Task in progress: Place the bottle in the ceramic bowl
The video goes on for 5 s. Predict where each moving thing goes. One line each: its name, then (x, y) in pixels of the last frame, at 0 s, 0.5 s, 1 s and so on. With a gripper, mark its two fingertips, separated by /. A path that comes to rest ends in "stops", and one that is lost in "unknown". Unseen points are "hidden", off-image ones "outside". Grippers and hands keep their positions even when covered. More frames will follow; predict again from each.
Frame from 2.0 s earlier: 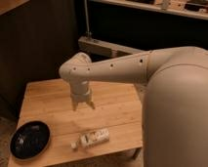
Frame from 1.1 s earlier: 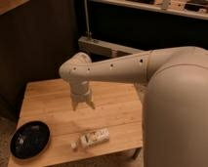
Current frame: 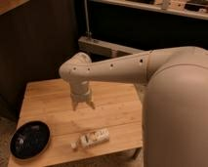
robot's right gripper: (74, 108)/(94, 106) (74, 108)/(94, 106) (74, 108)/(94, 106) (74, 108)/(94, 106) (74, 108)/(94, 107) (74, 108)/(94, 106) (74, 108)/(94, 106) (74, 108)/(94, 106) (74, 109)/(94, 106) (79, 111)/(95, 100) (84, 111)/(94, 96)

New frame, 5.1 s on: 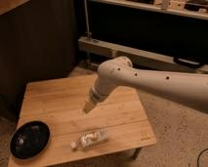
robot's right gripper: (84, 111)/(94, 95) (85, 112)/(91, 95) (91, 115)/(90, 94) (91, 115)/(88, 94) (91, 119)/(84, 97) (89, 125)/(81, 105) (86, 139)/(80, 117) (87, 143)/(82, 121) (87, 143)/(83, 122) (87, 147)/(83, 126) (88, 151)/(83, 131)

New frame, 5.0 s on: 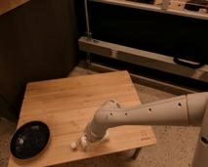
clear plastic bottle with white cap: (92, 139) (92, 139) (92, 139) (91, 139) (91, 140) (90, 142) (88, 127) (78, 110) (67, 106) (63, 105) (58, 105)
robot's right gripper: (88, 151)/(83, 131) (88, 150)/(84, 130) (88, 149)/(84, 129) (87, 148)/(83, 129) (84, 144)/(82, 135) (82, 142)/(82, 140) (80, 123)/(80, 122) (69, 107)/(69, 105) (57, 104)/(57, 103) (54, 103)/(54, 102) (54, 103)/(54, 102)

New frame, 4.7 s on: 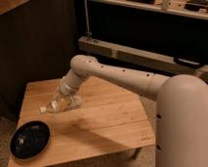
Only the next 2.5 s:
clear plastic bottle with white cap: (62, 105) (55, 106) (45, 108) (29, 116) (17, 127) (20, 133)
robot's right gripper: (55, 103)/(54, 102) (54, 103)/(53, 102) (35, 108)/(35, 106) (19, 117)/(18, 116) (3, 131)/(2, 130) (6, 137)/(5, 136)

